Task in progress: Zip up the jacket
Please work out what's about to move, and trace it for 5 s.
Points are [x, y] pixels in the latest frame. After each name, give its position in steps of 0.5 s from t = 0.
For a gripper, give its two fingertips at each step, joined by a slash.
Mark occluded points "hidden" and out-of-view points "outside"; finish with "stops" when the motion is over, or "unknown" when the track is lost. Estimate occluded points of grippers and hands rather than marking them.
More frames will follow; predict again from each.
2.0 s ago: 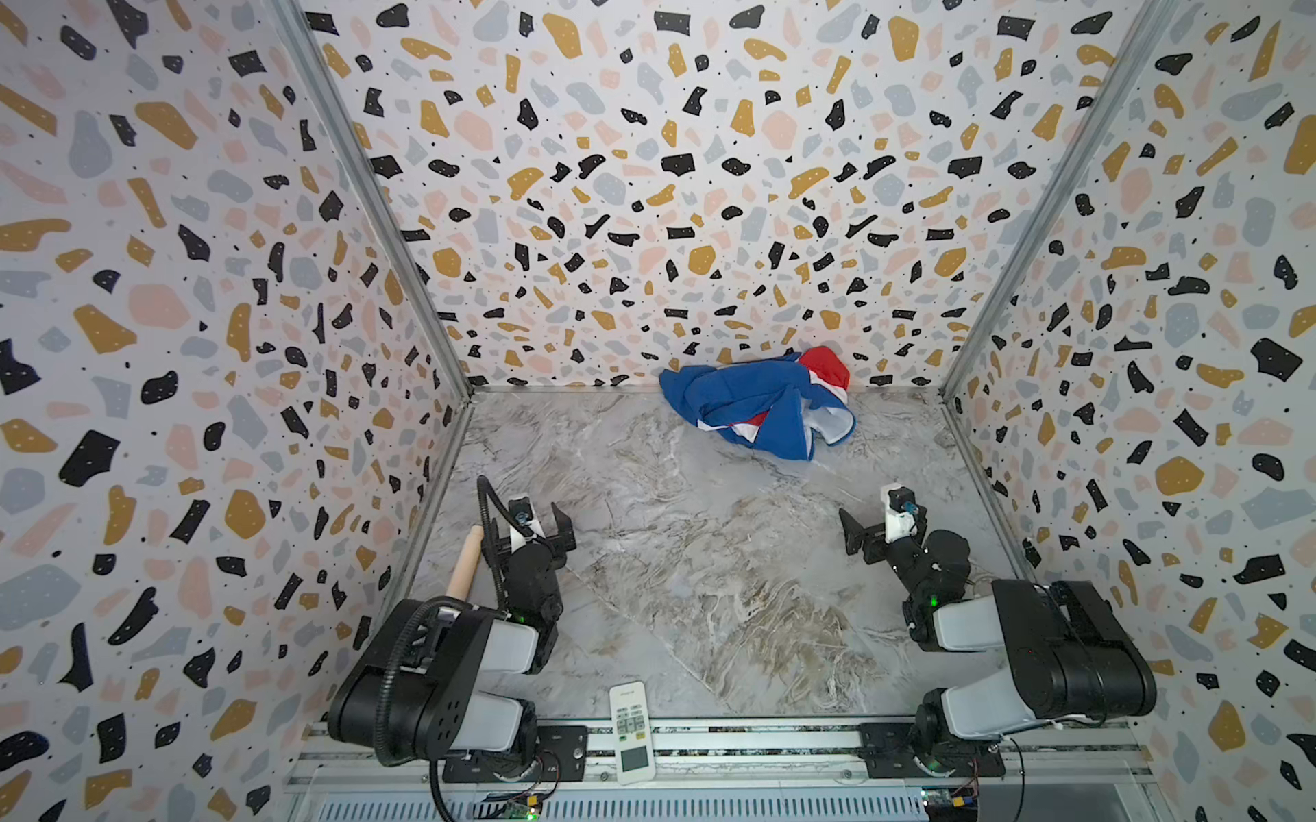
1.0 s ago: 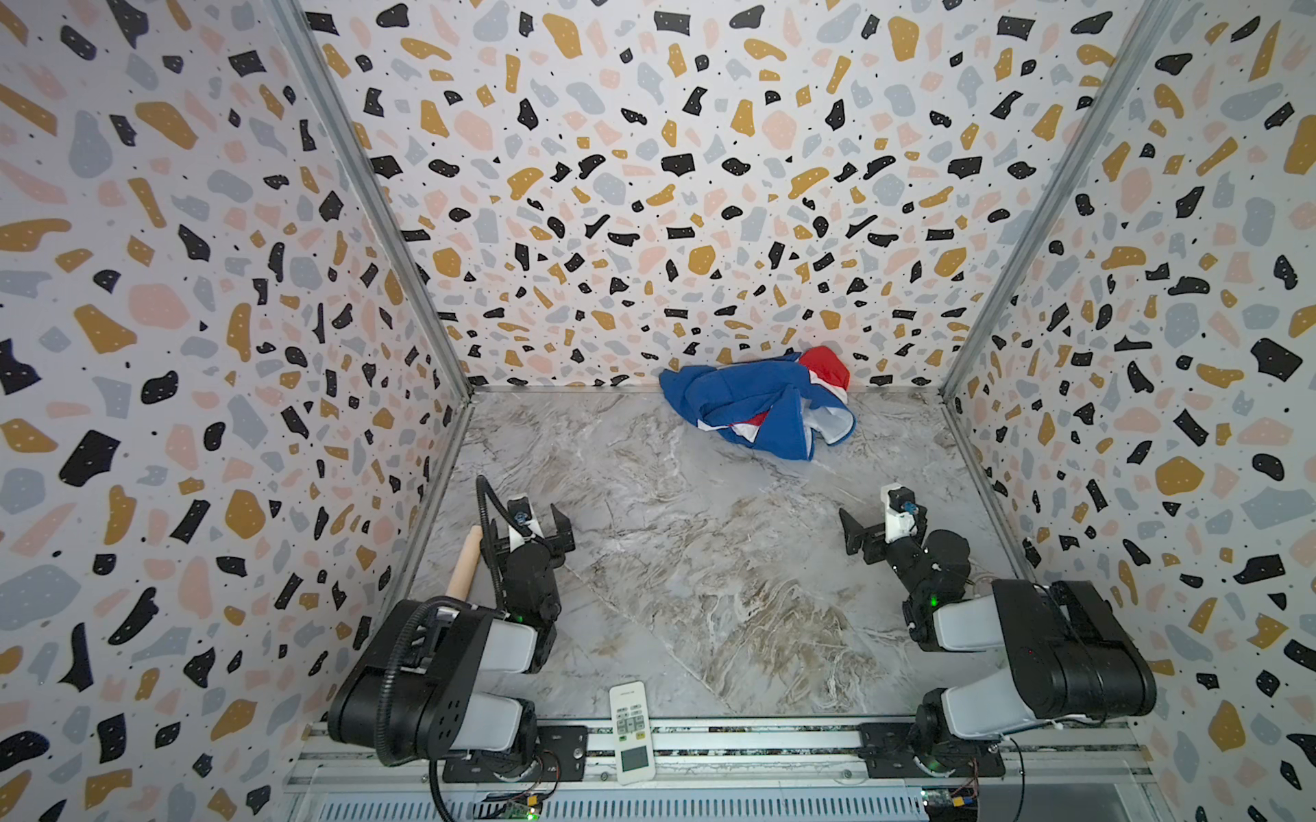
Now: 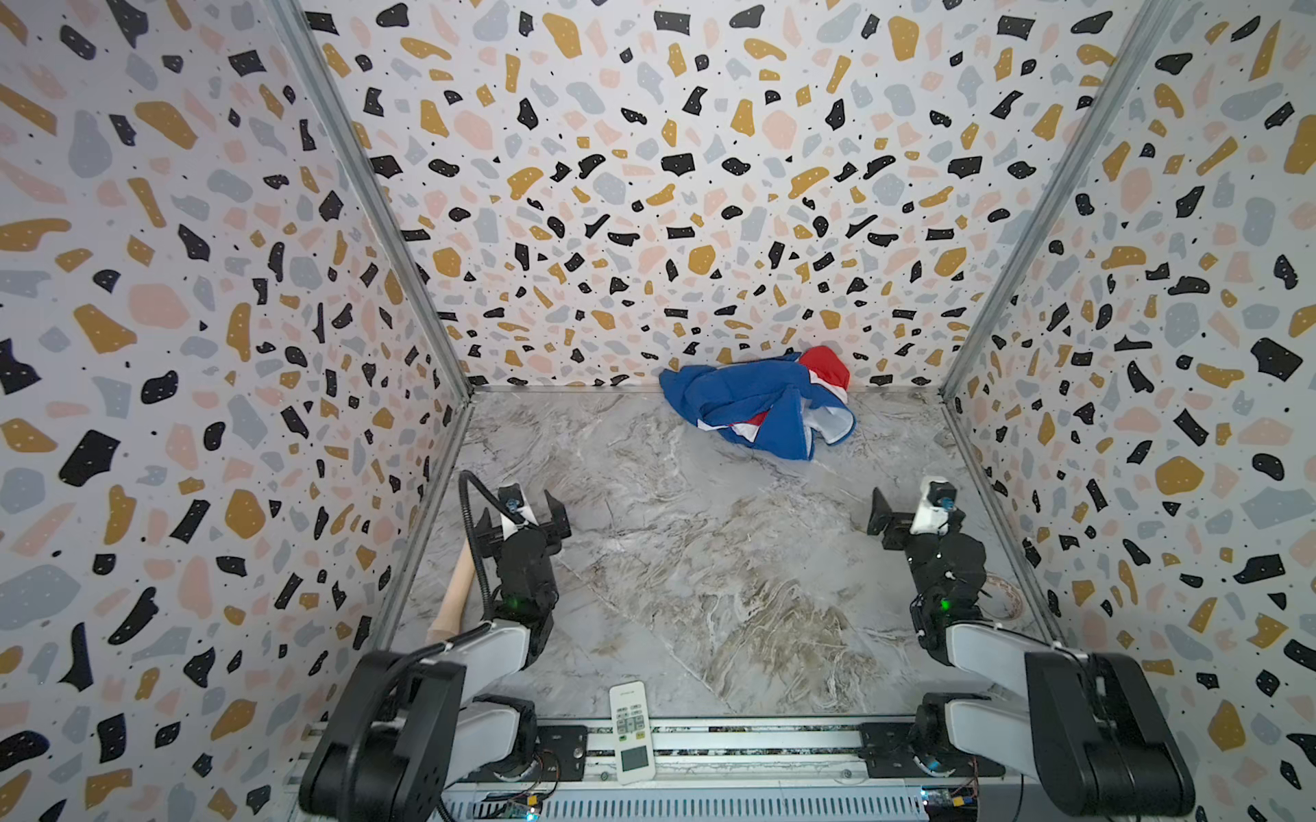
blue, red and white hooded jacket: [765, 401] [765, 401] [765, 401] [765, 401] [764, 401] [761, 401] [753, 433] [744, 471] stops
robot's left gripper: [487, 511]/[543, 495] [489, 463]/[541, 436] [529, 494]/[580, 476] [544, 510]/[592, 497] [535, 518]/[579, 498] [530, 518]/[574, 496] [540, 519]/[578, 495] [564, 524]/[600, 499] [622, 526]/[650, 495] [672, 521]/[690, 496] [705, 416]/[706, 415]
robot's right gripper: [878, 490]/[931, 494] [893, 412]/[924, 435] [784, 416]/[808, 421] [784, 423]/[811, 425] [762, 399]/[786, 398] [752, 436]/[753, 436] [737, 585]/[754, 571] [803, 494]/[846, 492] [759, 464]/[800, 457] [779, 463]/[823, 456] [818, 477]/[864, 474]

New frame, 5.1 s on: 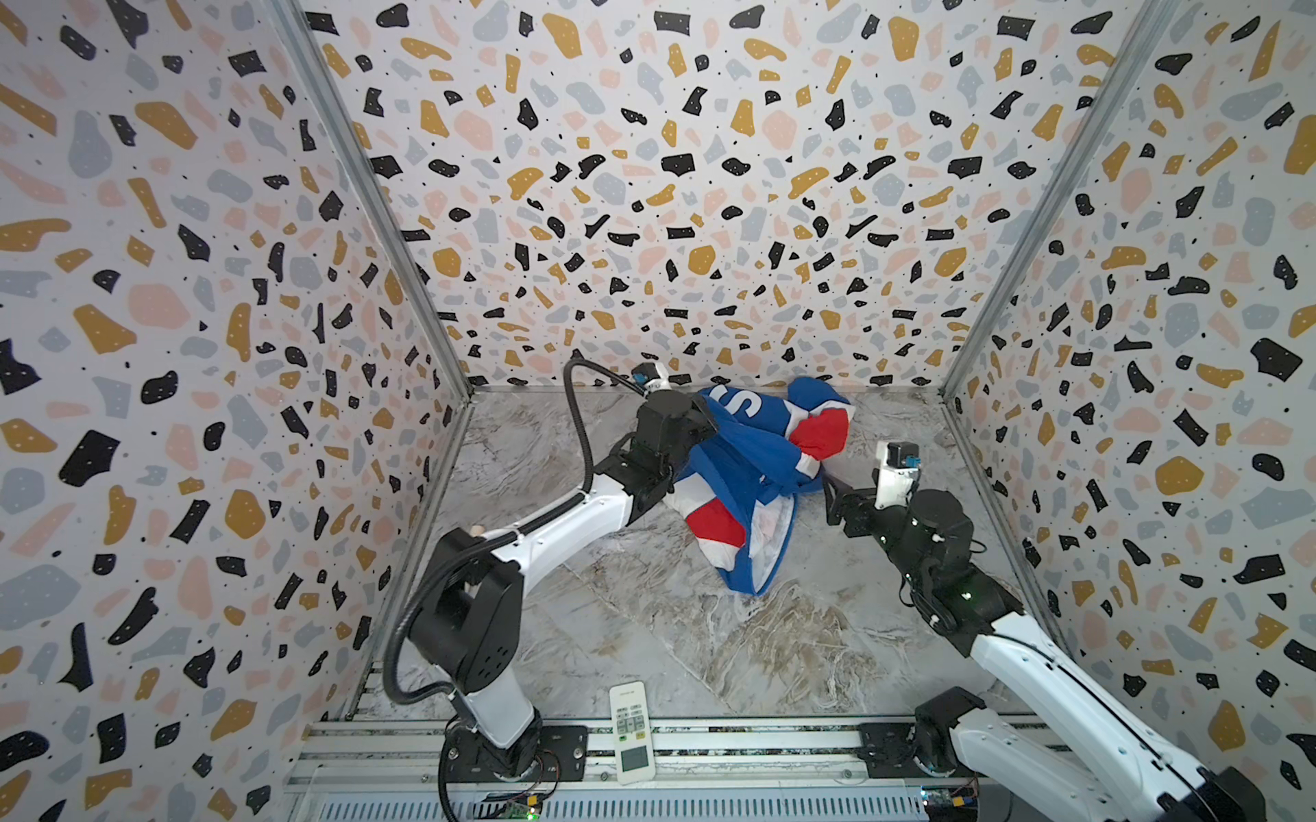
blue, red and white hooded jacket: [753, 466] [715, 436] [672, 472] [661, 539] [679, 530] [680, 530] [691, 527] [732, 516] stops
robot's left gripper: [703, 400]/[704, 399] [713, 304]/[714, 304] [688, 150]/[690, 150] [725, 229]/[726, 229] [706, 359]/[752, 359] [631, 433]/[684, 432] [545, 526]/[594, 506] [566, 534]/[614, 513] [610, 540]/[657, 528] [622, 544]/[669, 536] [617, 562]/[663, 558]
robot's right gripper: [825, 475]/[872, 472] [813, 471]/[862, 461] [802, 465]/[852, 452] [798, 473]/[849, 467] [785, 506]/[829, 504] [721, 557]/[756, 553] [743, 549]/[744, 548] [910, 450]/[953, 464] [780, 526]/[808, 524] [722, 572]/[743, 569] [709, 586]/[718, 583]

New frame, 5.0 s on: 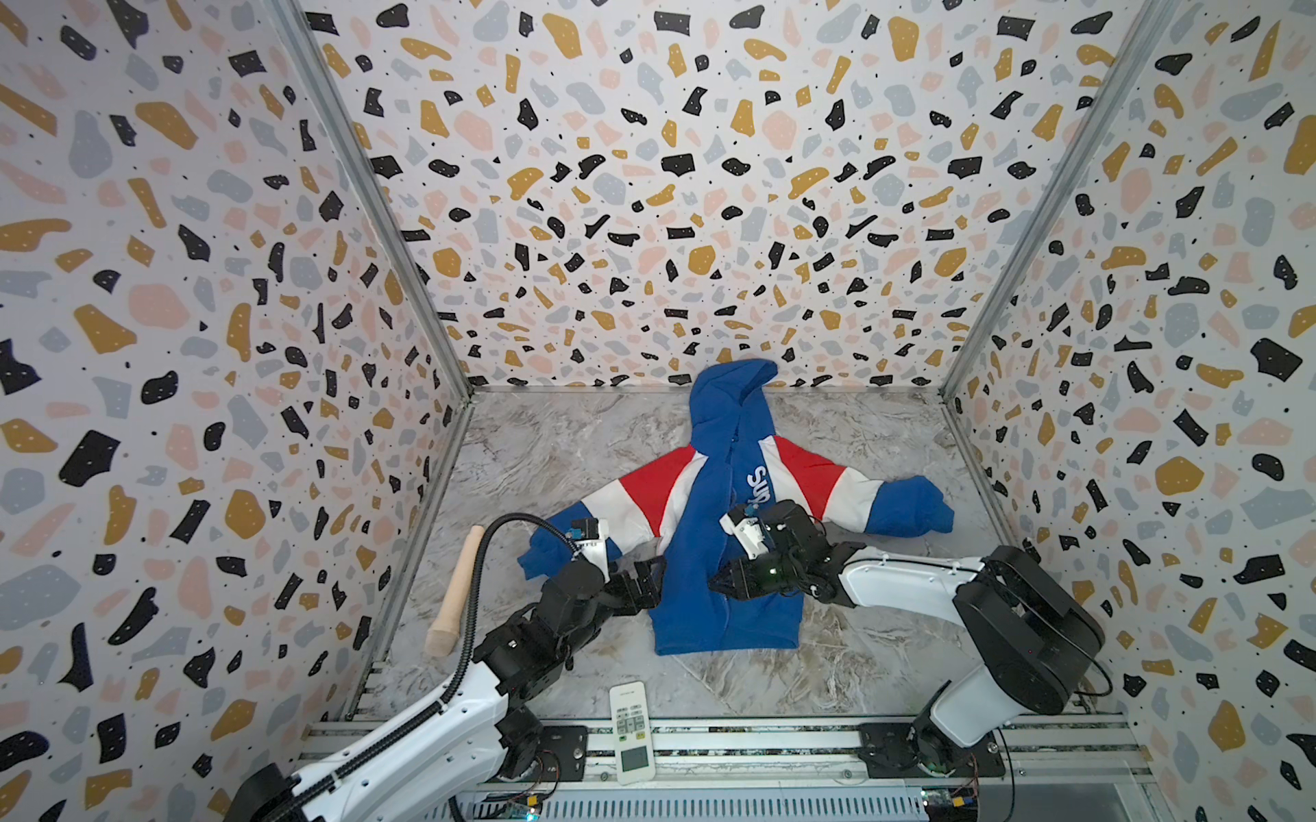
robot's left gripper: [617, 564]/[663, 559] [619, 572]/[664, 571] [620, 576]/[665, 577] [624, 581]/[668, 581] [625, 582]/[668, 582] [653, 569]/[707, 579] [700, 597]/[742, 621] [695, 616]/[724, 634] [686, 629]/[710, 644] [696, 638]/[698, 638] [661, 617]/[662, 617]
robot's right gripper: [708, 585]/[715, 584] [675, 580]/[675, 580] [681, 584]/[693, 583] [706, 623]/[721, 619] [708, 636]/[722, 633] [755, 575]/[785, 575] [802, 585]/[838, 592] [802, 592]/[837, 598] [800, 597]/[836, 601] [795, 600]/[828, 603] [742, 623]/[771, 618]

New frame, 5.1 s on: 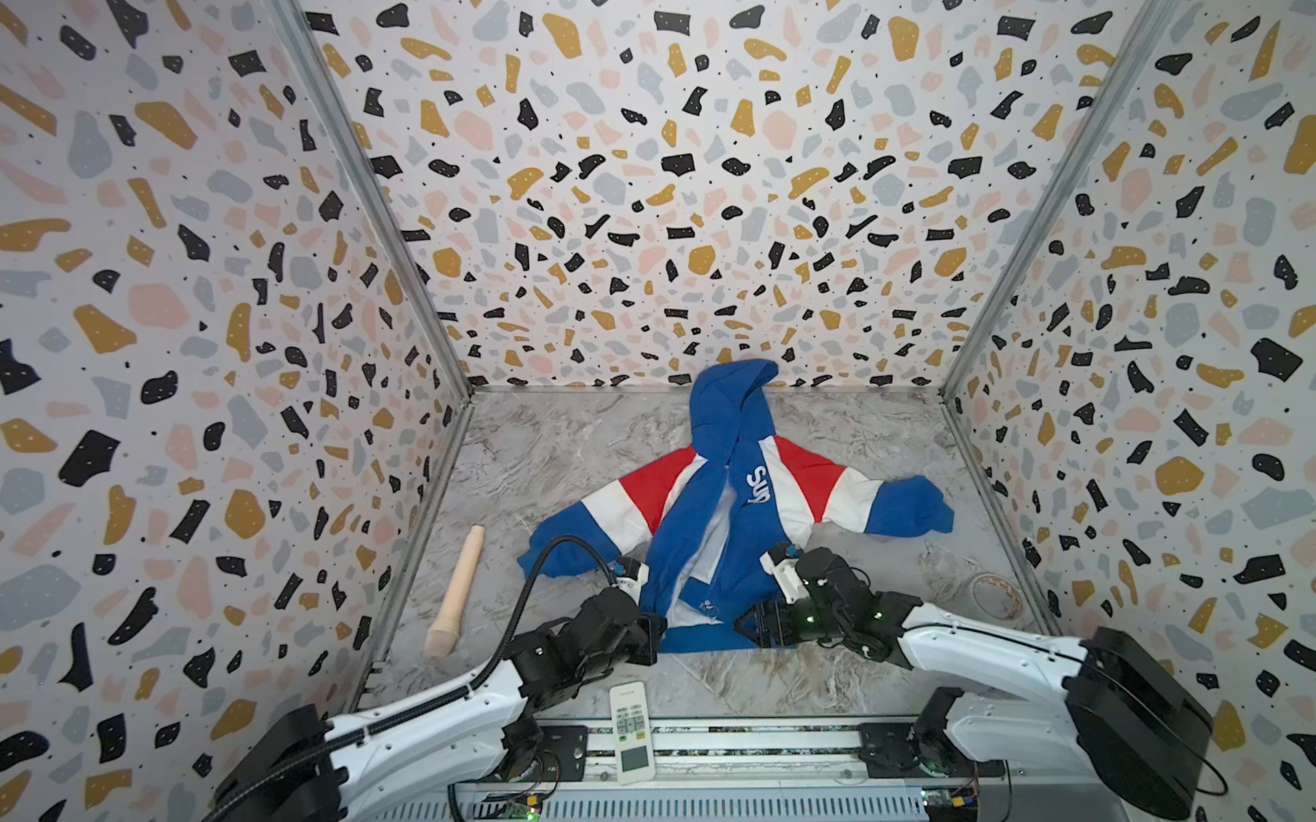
blue, red and white hooded jacket: [732, 518] [738, 506] [738, 506] [738, 506] [738, 506] [738, 506] [738, 506] [738, 506] [738, 506] [745, 503] [757, 499]
robot's left gripper: [663, 622]/[664, 622] [665, 602]/[666, 602] [681, 584]/[682, 584] [673, 585]/[674, 585] [669, 596]/[670, 596] stops
robot's right gripper: [736, 625]/[764, 621] [803, 578]/[813, 583] [769, 538]/[796, 541] [724, 561]/[753, 568] [711, 560]/[736, 566] [706, 546]/[724, 550] [717, 534]/[737, 538] [705, 529]/[722, 532] [705, 535]/[720, 537] [698, 549]/[710, 552] [770, 575]/[770, 575]

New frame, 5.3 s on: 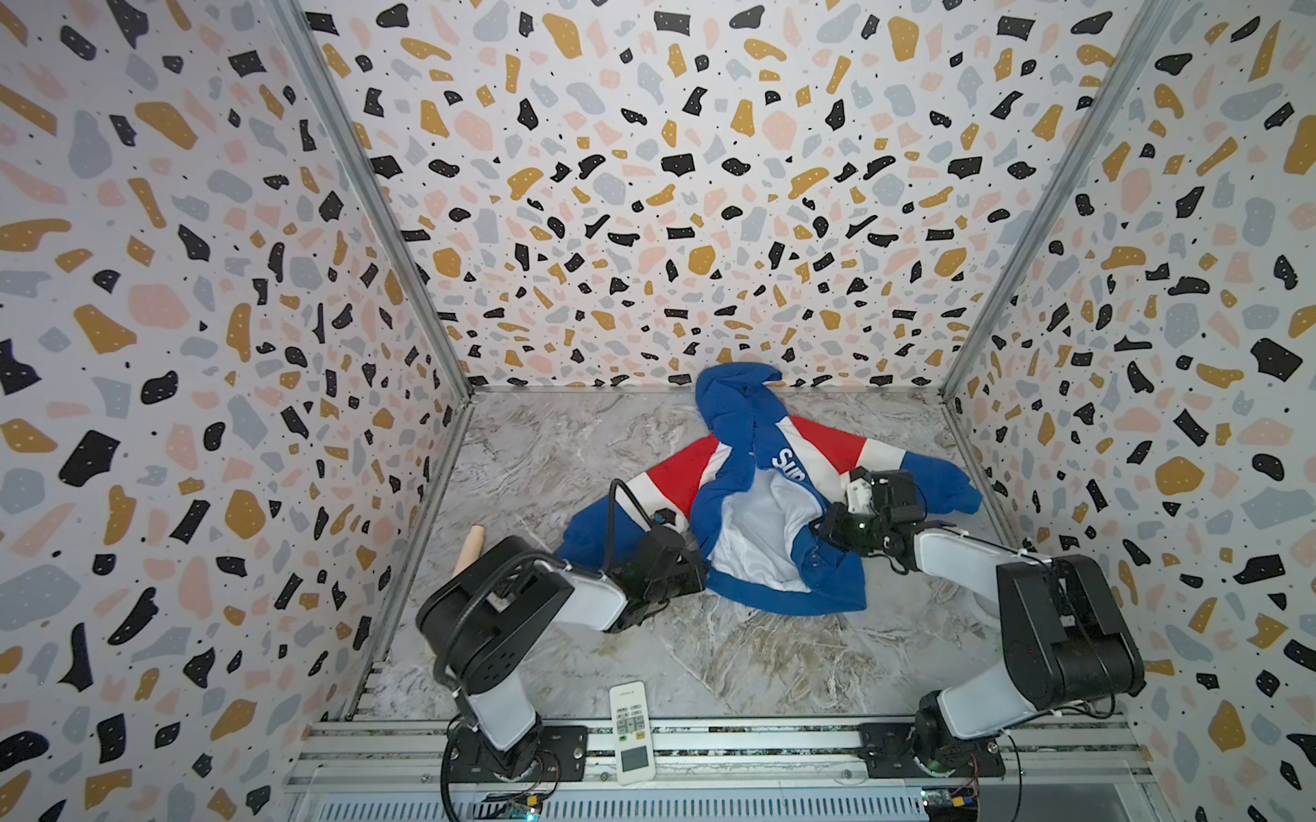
robot's left gripper: [703, 566]/[704, 566] [674, 516]/[675, 516] [674, 555]/[675, 554] [666, 558]/[667, 558] [664, 568]/[665, 567] [668, 569]/[669, 569] [676, 572]/[677, 571] [683, 571]/[684, 571] stops
robot's right gripper: [809, 527]/[810, 527] [854, 497]/[855, 498] [846, 582]/[847, 582] [705, 623]/[739, 607] [731, 579]/[777, 582] [743, 579]/[788, 585] [755, 589]/[772, 590] [761, 585]/[786, 582] [738, 583]/[776, 578] [735, 590]/[773, 585] [752, 584]/[756, 584]

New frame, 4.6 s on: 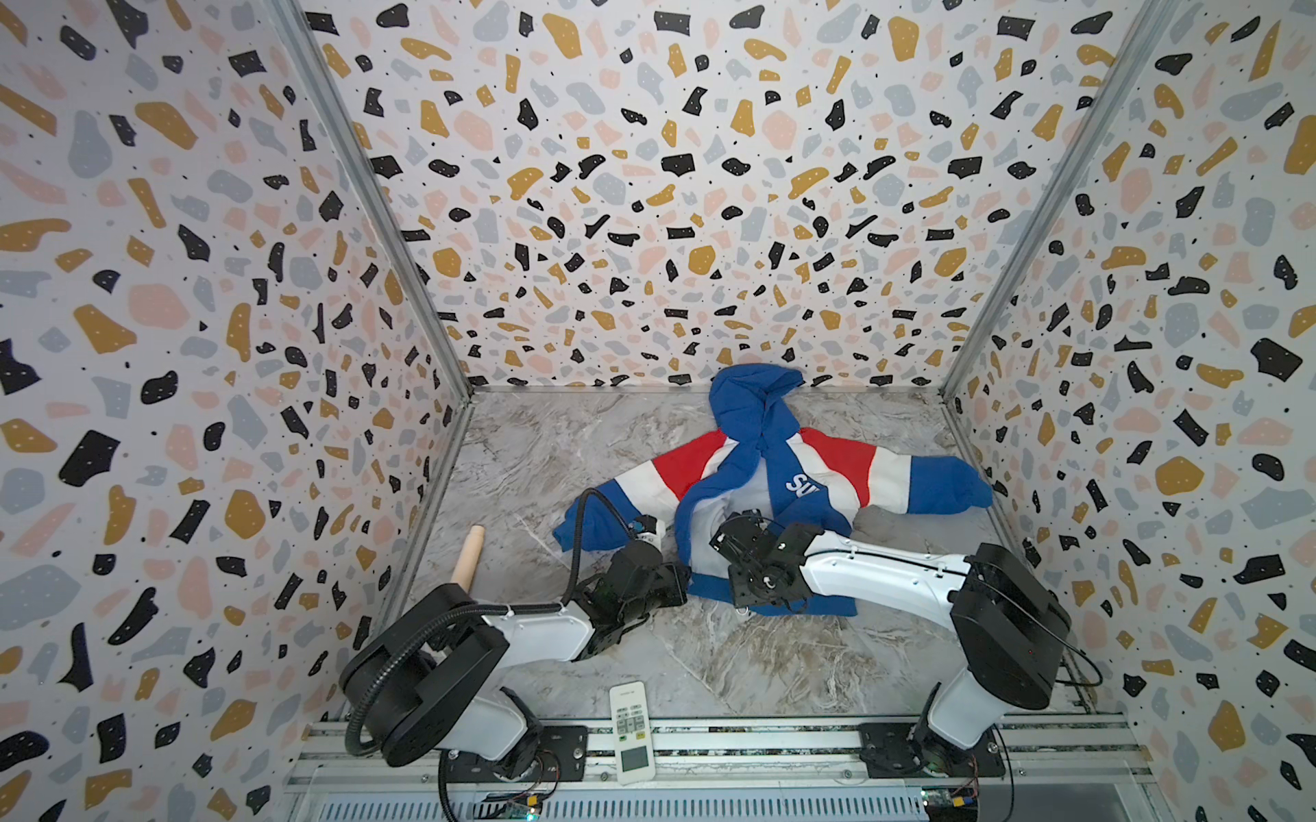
robot's left gripper: [688, 571]/[689, 571] [690, 573]/[691, 572] [699, 583]/[700, 583] [720, 595]/[721, 596] [754, 621]/[755, 621] [751, 613]/[752, 613] [746, 607]/[747, 607] [741, 610]/[742, 610] [746, 607]/[747, 607] [748, 615]/[749, 615] [753, 615]/[754, 615]
robot's right gripper: [740, 590]/[771, 586] [754, 582]/[755, 582] [763, 611]/[763, 611] [767, 629]/[767, 628] [763, 637]/[784, 634] [759, 624]/[786, 621] stops

